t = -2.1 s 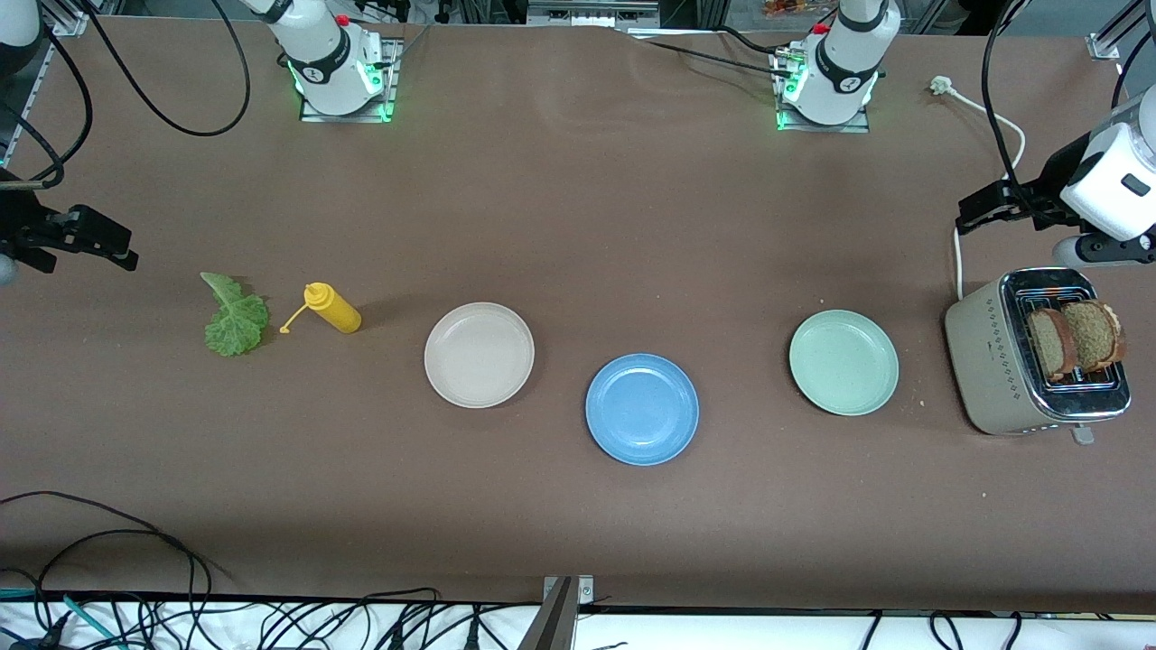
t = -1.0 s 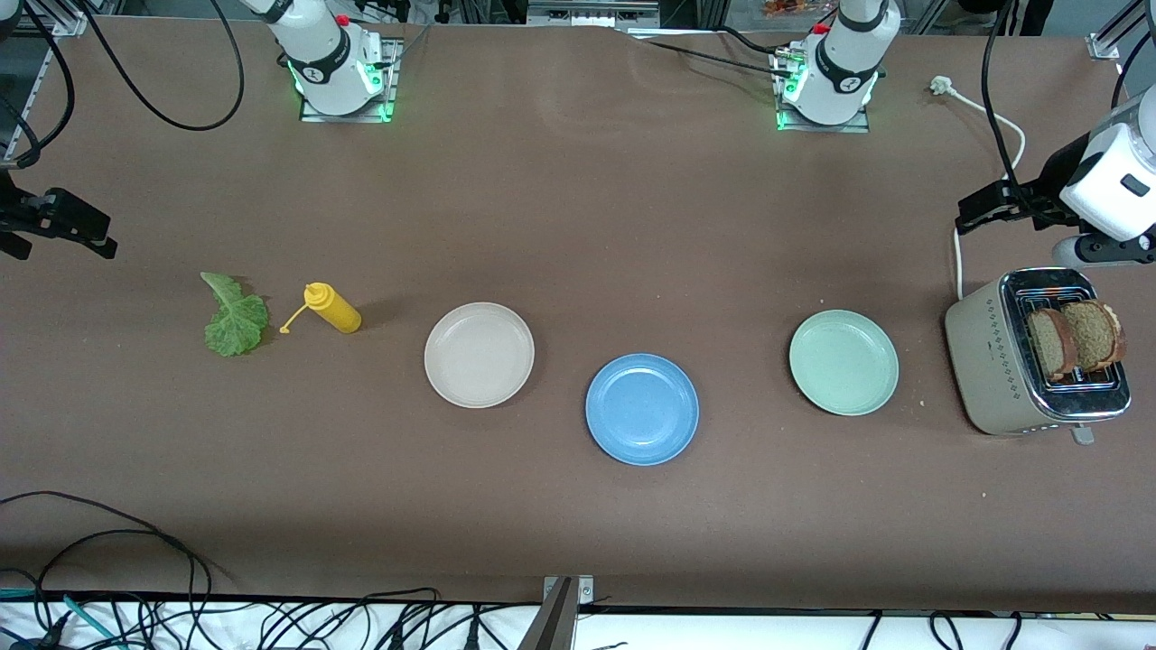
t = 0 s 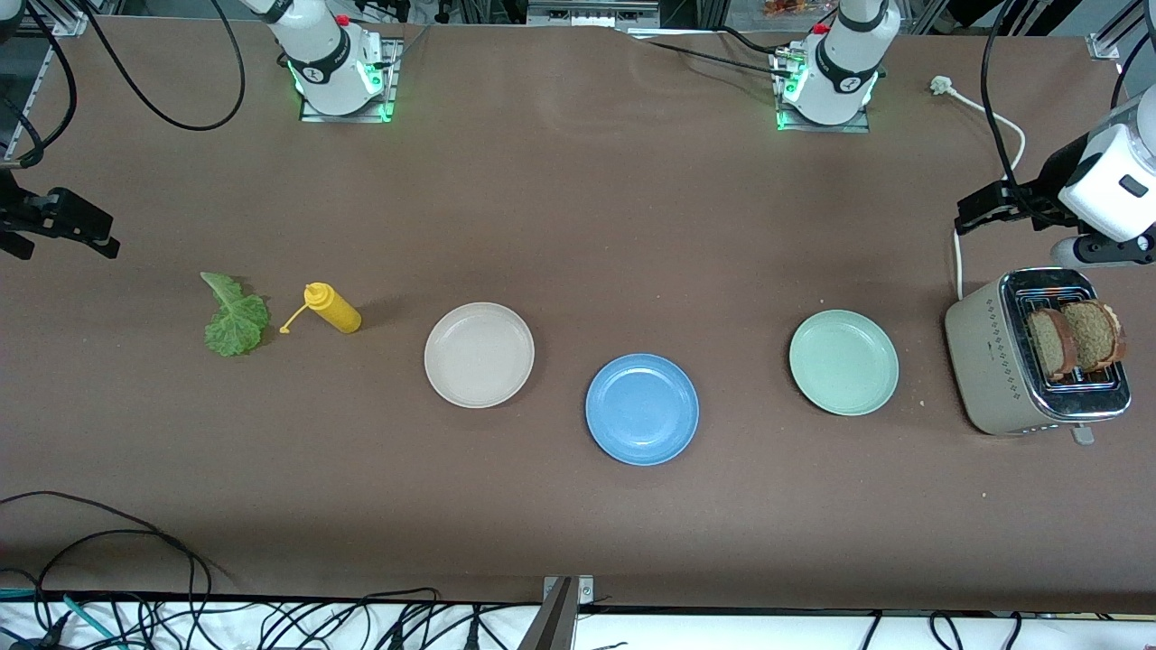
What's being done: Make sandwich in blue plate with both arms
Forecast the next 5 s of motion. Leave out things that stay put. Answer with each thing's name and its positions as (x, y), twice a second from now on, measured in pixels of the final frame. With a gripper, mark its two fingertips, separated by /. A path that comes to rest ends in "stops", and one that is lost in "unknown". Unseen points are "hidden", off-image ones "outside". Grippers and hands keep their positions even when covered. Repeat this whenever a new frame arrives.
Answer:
robot's left gripper: (960, 227)/(1031, 223) (960, 227)/(1031, 223) (960, 228)/(1031, 223) (960, 228)/(1030, 224) (965, 230)/(1035, 225) (967, 230)/(1037, 225) (967, 230)/(1037, 225) (967, 230)/(1037, 225) (983, 234)/(1053, 226) (992, 241)/(1062, 231) (993, 243)/(1063, 233)

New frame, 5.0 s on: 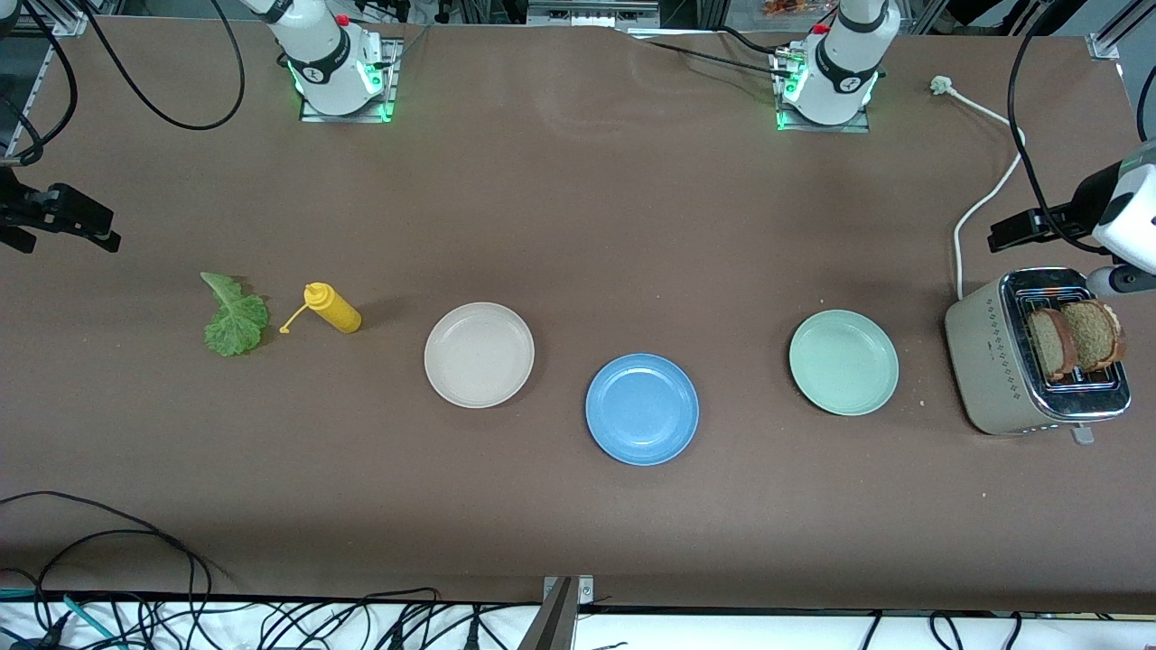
bread slice: (1048, 345) (1048, 345) (1048, 345) (1048, 345) (1048, 345) (1048, 345) (1048, 345) (1052, 340) (1054, 330) (1052, 315) (1051, 299)
robot's left gripper: (993, 244)/(1063, 233) (1008, 261)/(1074, 249) (1015, 281)/(1079, 270) (1039, 301)/(1101, 293) (1040, 324)/(1100, 317) (1036, 330)/(1094, 323) (1037, 326)/(1074, 321) (1051, 324)/(1059, 323) (1087, 291)/(1093, 290) (1117, 245)/(1123, 244) (1107, 246)/(1114, 245)

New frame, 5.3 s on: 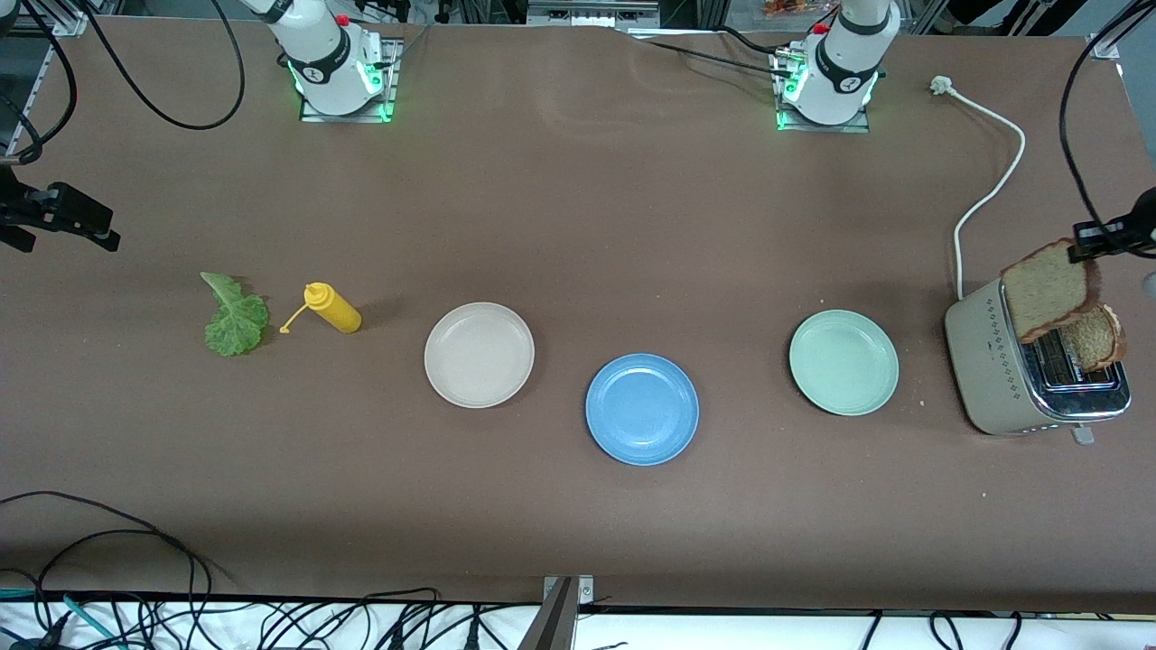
bread slice: (1049, 289) (929, 319) (809, 349) (733, 370) (672, 390) (620, 407) stops
robot's left gripper: (1074, 255)/(1080, 254) (974, 276)/(979, 276) (835, 317)/(839, 316) (715, 345)/(719, 345) (672, 369)/(676, 369) (632, 378)/(636, 378) (640, 382)/(643, 383) (651, 388)/(654, 389) (648, 386)/(652, 386) (646, 384)/(659, 385) (655, 384)/(692, 396)

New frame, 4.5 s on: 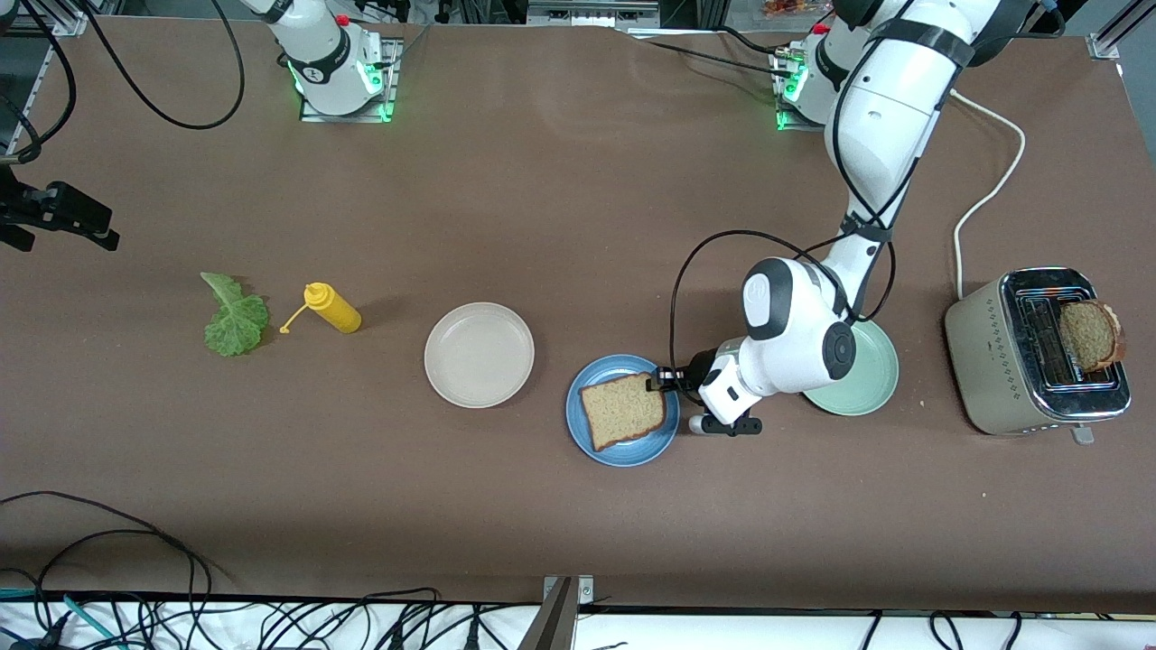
robot's left gripper: (646, 384)/(658, 385) (655, 384)/(691, 396) (685, 385)/(722, 397) (755, 360)/(799, 372) (831, 293)/(885, 306) (901, 250)/(963, 262) (948, 215)/(1017, 222) (966, 197)/(1040, 201) (972, 205)/(1048, 205) (974, 210)/(1048, 200) (986, 211)/(1061, 200)
robot's right gripper: (34, 244)/(112, 244) (34, 244)/(112, 244) (37, 242)/(115, 242) (49, 242)/(126, 239) (81, 259)/(150, 254) (95, 288)/(158, 280) (138, 295)/(192, 278) (167, 296)/(213, 275) (189, 299)/(230, 278) (201, 295)/(234, 277) (223, 285)/(227, 283)

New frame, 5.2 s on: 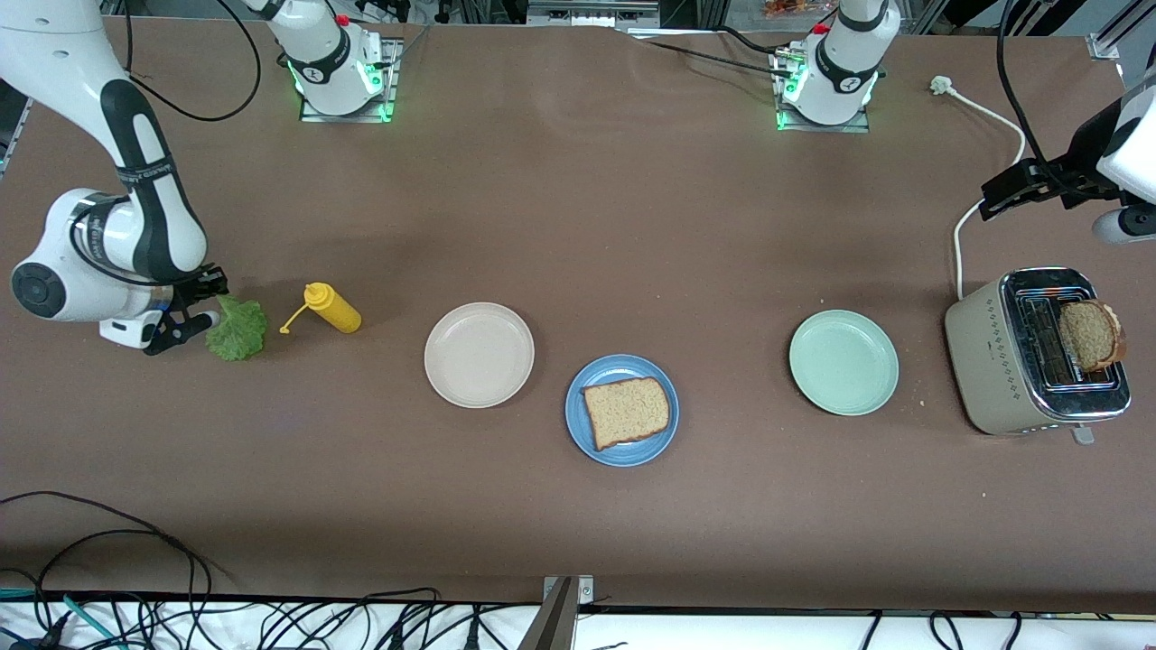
green lettuce leaf: (237, 327) (228, 339) (267, 350) (423, 370) (585, 390) (644, 385) (643, 397) (643, 398) (645, 404) (650, 419) (650, 419)
robot's right gripper: (220, 289)/(222, 288) (172, 291)/(175, 289) (229, 301)/(231, 299) (416, 344)/(418, 342) (558, 366)/(559, 363) (618, 369)/(619, 366) (606, 392)/(607, 390) (608, 397)/(609, 395) (607, 401)/(611, 392) (594, 415)/(614, 377) (560, 427)/(586, 384)

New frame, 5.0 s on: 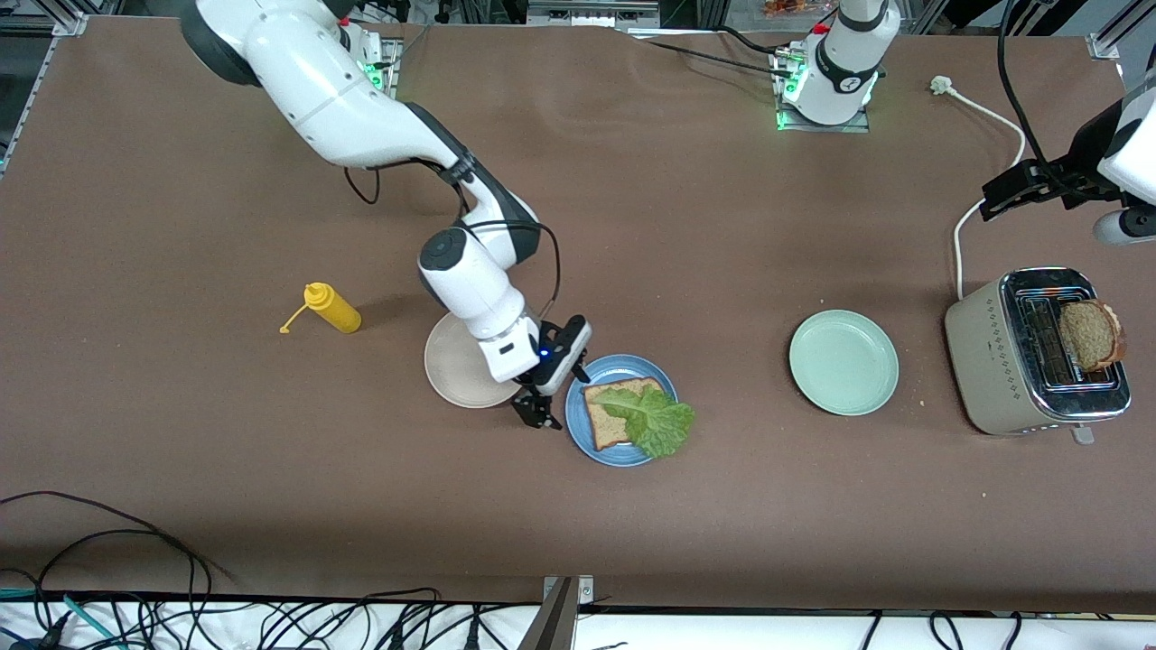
robot's right gripper: (556, 427)/(582, 384) (465, 371)/(502, 324) (314, 323)/(356, 274) (225, 281)/(270, 234) (215, 260)/(260, 221) (229, 266)/(260, 222) (256, 281)/(277, 234) (287, 294)/(301, 248) (310, 316)/(319, 270) (319, 326)/(328, 280) (341, 332)/(347, 293)

